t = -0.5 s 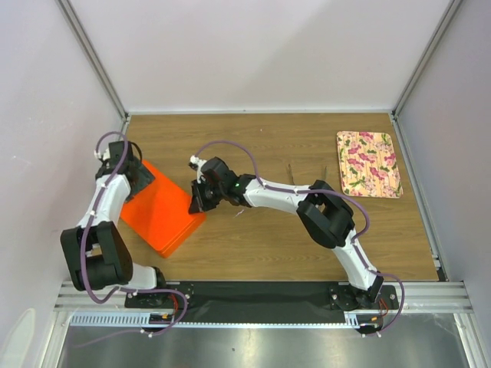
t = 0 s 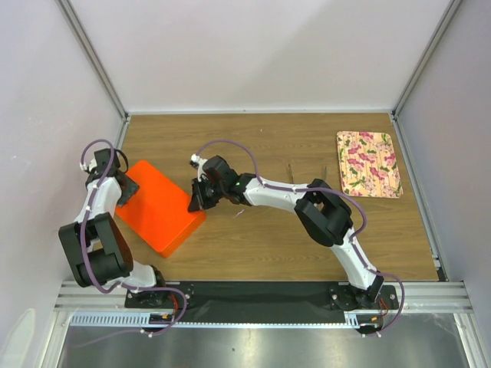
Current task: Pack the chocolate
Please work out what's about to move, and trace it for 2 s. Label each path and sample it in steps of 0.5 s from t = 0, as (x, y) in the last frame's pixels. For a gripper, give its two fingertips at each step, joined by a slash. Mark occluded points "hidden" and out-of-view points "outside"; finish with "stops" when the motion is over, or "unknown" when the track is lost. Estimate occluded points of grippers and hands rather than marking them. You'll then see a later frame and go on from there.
robot's left gripper: (126, 202)/(134, 194) (126, 202)/(134, 193) (123, 190)/(134, 179) (179, 148)/(204, 147) (204, 175)/(227, 182)
robot's right gripper: (190, 211)/(190, 211) (167, 220)/(167, 220) (178, 224)/(178, 224) (249, 156)/(272, 152) (291, 168)/(318, 169)

